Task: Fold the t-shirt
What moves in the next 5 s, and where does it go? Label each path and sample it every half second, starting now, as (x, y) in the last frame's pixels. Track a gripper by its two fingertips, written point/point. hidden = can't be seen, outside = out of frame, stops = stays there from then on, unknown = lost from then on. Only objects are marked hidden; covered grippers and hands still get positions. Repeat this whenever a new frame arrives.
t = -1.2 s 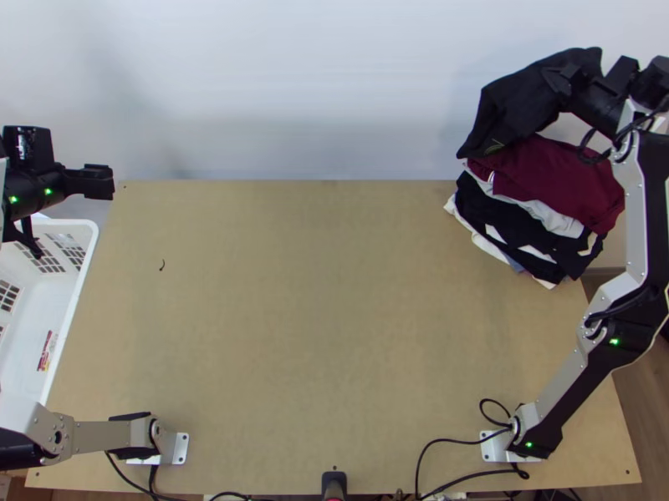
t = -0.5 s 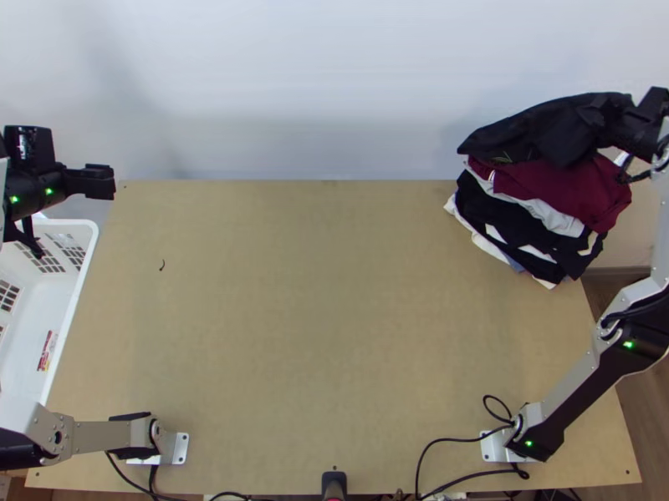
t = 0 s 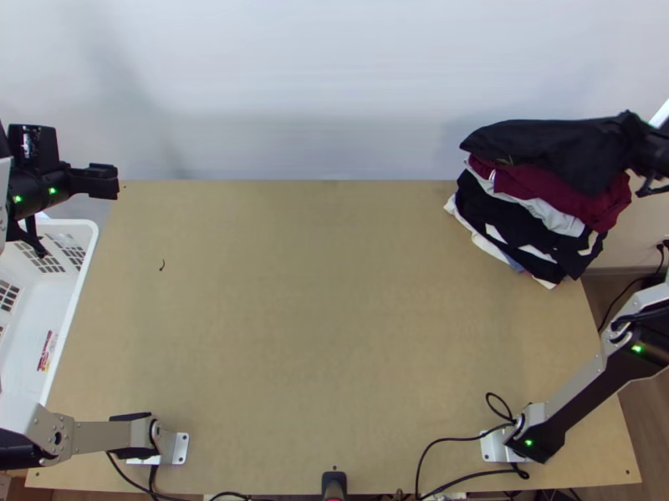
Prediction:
robot's left gripper: (98, 165)/(98, 165) (99, 165)/(99, 165) (98, 165)/(98, 165) (95, 165)/(95, 165) (91, 161)/(91, 161) (18, 125)/(18, 125) outside outside (88, 294)/(88, 294) (112, 308)/(112, 308) (114, 310)/(114, 310)
robot's right gripper: (610, 133)/(610, 133) (667, 121)/(667, 121) (613, 90)/(613, 90) (591, 148)/(591, 148) (629, 124)/(629, 124) (639, 125)/(639, 125) outside (627, 204)/(627, 204) (546, 286)/(546, 286) (503, 299)/(503, 299) (522, 298)/(522, 298)

